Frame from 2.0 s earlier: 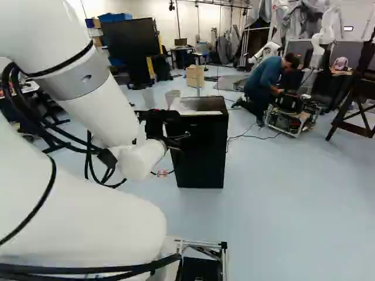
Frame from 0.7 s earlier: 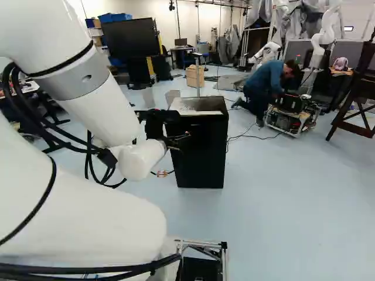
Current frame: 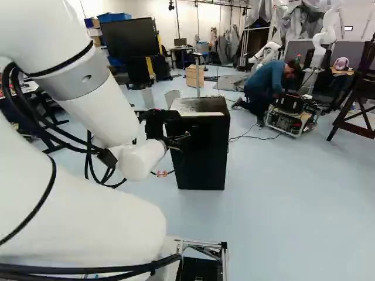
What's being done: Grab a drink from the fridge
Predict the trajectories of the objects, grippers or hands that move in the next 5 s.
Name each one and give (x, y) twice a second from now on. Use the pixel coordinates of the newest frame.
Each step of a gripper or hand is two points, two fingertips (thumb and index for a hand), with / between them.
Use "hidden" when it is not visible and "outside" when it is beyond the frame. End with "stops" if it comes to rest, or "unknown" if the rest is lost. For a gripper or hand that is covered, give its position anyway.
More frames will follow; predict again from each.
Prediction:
black mini fridge door: (200, 153) (202, 155) (207, 157) (212, 159) (218, 161) (222, 163) stops
human hand: (279, 94)/(281, 97) (278, 94)/(280, 97) (285, 94)/(287, 97) (291, 94)/(292, 97) (290, 94)/(291, 97) (291, 95)/(291, 98) (291, 95)/(291, 98) (291, 95)/(291, 98) (291, 95)/(291, 98) (291, 95)/(292, 98) (293, 94)/(294, 97)
robot's right gripper: (162, 133)/(188, 133) (162, 133)/(188, 133) (162, 133)/(188, 133) (162, 133)/(188, 133) (162, 133)/(188, 133) (161, 133)/(187, 133) (162, 131)/(188, 133) (167, 126)/(191, 131) (173, 125)/(194, 133) (177, 126)/(196, 136) (178, 129)/(196, 139)

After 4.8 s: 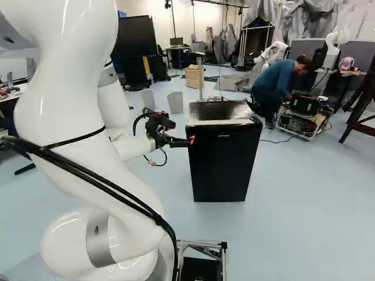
human hand: (291, 95)/(291, 98) (296, 93)/(299, 94) (294, 92)/(296, 94) (292, 93)/(294, 96) (292, 94)/(293, 97) (292, 94)/(293, 97) (291, 94)/(292, 97) (293, 92)/(295, 95) stops
robot's right gripper: (178, 127)/(196, 138) (176, 130)/(193, 141) (175, 129)/(191, 140) (178, 128)/(192, 139) (179, 127)/(193, 139) (181, 127)/(195, 139) (184, 127)/(197, 139) (185, 128)/(198, 141) (187, 130)/(199, 142) (190, 131)/(202, 144) (192, 134)/(205, 147)

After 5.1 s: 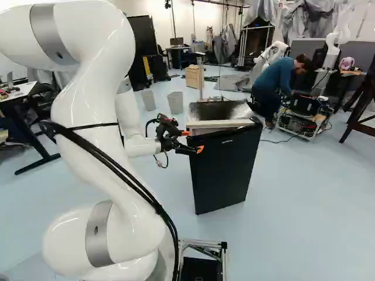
black mini fridge door: (223, 168) (226, 173) (229, 176) (231, 178) (232, 179) (234, 181) (239, 184) (245, 187) (253, 190) (262, 191) (270, 191)
robot's right gripper: (192, 135)/(205, 148) (192, 140)/(206, 154) (193, 147)/(209, 161) (195, 153)/(213, 169) (203, 156)/(221, 174) (214, 161)/(232, 182) (227, 166)/(243, 192) (242, 171)/(256, 202) (259, 175)/(270, 209) (276, 179)/(285, 215) (294, 181)/(300, 218)

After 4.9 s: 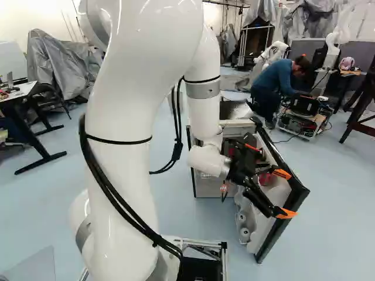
black mini fridge door: (268, 191) (276, 191) (279, 190) stops
robot's right gripper: (291, 180)/(297, 217) (308, 181)/(312, 218) (314, 181)/(320, 219) (299, 173)/(315, 209) (275, 163)/(298, 192) (248, 152)/(273, 173) (231, 148)/(256, 162) (216, 149)/(240, 159) (203, 150)/(227, 156) (202, 152)/(225, 158) (202, 153)/(223, 158)

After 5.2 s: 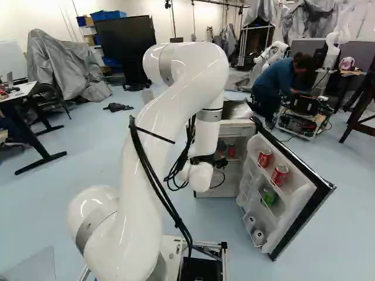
robot's right gripper: (202, 153)/(223, 158) (204, 154)/(224, 158) (208, 155)/(227, 160) (211, 156)/(230, 161) (215, 154)/(233, 159) (217, 152)/(234, 157) (219, 150)/(236, 155) (221, 148)/(238, 153) (223, 148)/(240, 153) (224, 147)/(241, 152) (225, 145)/(241, 150)

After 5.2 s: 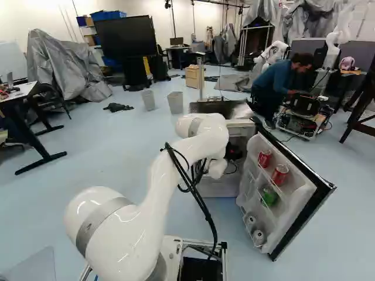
red soda can: (232, 150) (232, 150) (232, 150) (232, 150) (230, 149) (227, 148) (223, 148) (220, 149) (218, 148) (216, 147) (214, 147)
robot's right gripper: (225, 145)/(242, 150) (230, 145)/(238, 148) (231, 145)/(237, 147) (231, 145)/(238, 147) (231, 144)/(237, 146) (227, 146)/(234, 148) (223, 146)/(230, 148) (218, 146)/(226, 148) (214, 146)/(221, 148) (211, 143)/(220, 145) (212, 138)/(220, 139)

